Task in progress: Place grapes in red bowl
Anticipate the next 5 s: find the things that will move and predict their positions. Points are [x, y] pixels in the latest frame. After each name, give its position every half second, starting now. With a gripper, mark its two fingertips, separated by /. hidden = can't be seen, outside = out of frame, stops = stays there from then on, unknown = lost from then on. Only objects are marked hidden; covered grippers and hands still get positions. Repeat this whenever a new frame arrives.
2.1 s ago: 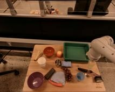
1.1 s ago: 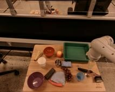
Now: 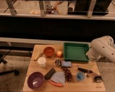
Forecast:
robot's right gripper: [90, 68]/[87, 54] [90, 68]/[87, 54] [90, 68]/[87, 54] [90, 67]/[87, 54] [88, 68]/[86, 56] [89, 73]/[85, 60] [86, 79]/[82, 64] [83, 83]/[78, 68] [80, 84]/[75, 69] [77, 84]/[72, 70] [74, 85]/[69, 71]

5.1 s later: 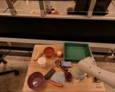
bunch of purple grapes: [68, 74] [68, 74] [68, 74] [68, 75] [68, 75] [68, 76] [69, 75] [67, 73] [65, 70] [62, 67] [59, 63]
robot's right gripper: [73, 85]/[69, 71] [71, 83]/[67, 70] [70, 82]/[66, 69] [69, 81]/[66, 72] [68, 77]/[68, 75] [68, 76]/[68, 75] [67, 75]/[67, 74] [66, 73]/[66, 72] [64, 70]/[64, 69] [61, 66]/[61, 65] [58, 63]/[57, 62]

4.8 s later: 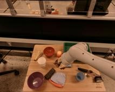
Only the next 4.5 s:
bunch of purple grapes: [60, 65] [58, 62] [57, 59] [55, 57] [52, 55] [50, 52] [49, 51] stops
robot's right gripper: [59, 64]/[59, 63] [56, 60]/[55, 59] [54, 58]/[54, 57] [52, 56]/[52, 55] [49, 53]/[49, 52] [48, 51]/[47, 50] [47, 50]/[46, 50] [46, 51]/[46, 50] [48, 54]/[45, 48] [49, 56]/[44, 46]

